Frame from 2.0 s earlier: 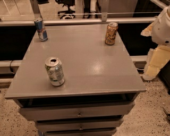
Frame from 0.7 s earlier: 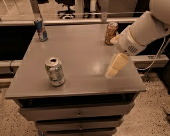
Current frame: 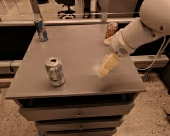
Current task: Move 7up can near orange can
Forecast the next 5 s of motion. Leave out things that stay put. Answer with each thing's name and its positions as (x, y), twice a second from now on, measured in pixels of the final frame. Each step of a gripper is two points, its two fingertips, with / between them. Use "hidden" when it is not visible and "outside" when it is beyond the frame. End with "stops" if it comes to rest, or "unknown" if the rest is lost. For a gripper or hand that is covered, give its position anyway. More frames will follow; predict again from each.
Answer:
7up can: (55, 71) (55, 71) (55, 71) (55, 71) (55, 71) (55, 71) (54, 70) (54, 68) (58, 65) (68, 61) (72, 60)
robot gripper with yellow fingers: (99, 76)/(104, 42) (88, 73)/(96, 40) (76, 73)/(83, 42) (67, 74)/(73, 44) (61, 77)/(67, 46) (55, 80)/(61, 48) (49, 77)/(54, 52) (49, 73)/(54, 56) (53, 69)/(58, 55) (63, 66)/(69, 52) (67, 65)/(72, 51)

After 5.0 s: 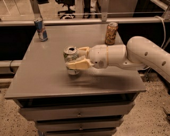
7up can: (72, 60) (85, 54) (103, 45) (124, 39) (133, 36) (134, 36) (131, 36) (132, 35) (129, 35) (125, 35) (123, 35)
robot gripper with yellow fingers: (67, 65)/(72, 51) (80, 59)/(86, 44) (97, 51)/(105, 37) (117, 43)/(126, 31) (126, 40)/(136, 29) (128, 39)/(137, 29) (125, 39)/(134, 30) (126, 37)/(135, 29) (123, 37)/(131, 29) (120, 36)/(127, 29) (118, 36)/(125, 29)

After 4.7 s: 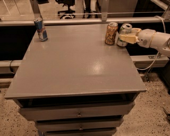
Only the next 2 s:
7up can: (124, 35) (122, 34) (121, 34) stops
robot gripper with yellow fingers: (120, 36)/(127, 29) (117, 36)/(124, 29) (116, 37)/(125, 28) (116, 40)/(126, 28) (115, 44)/(127, 27)

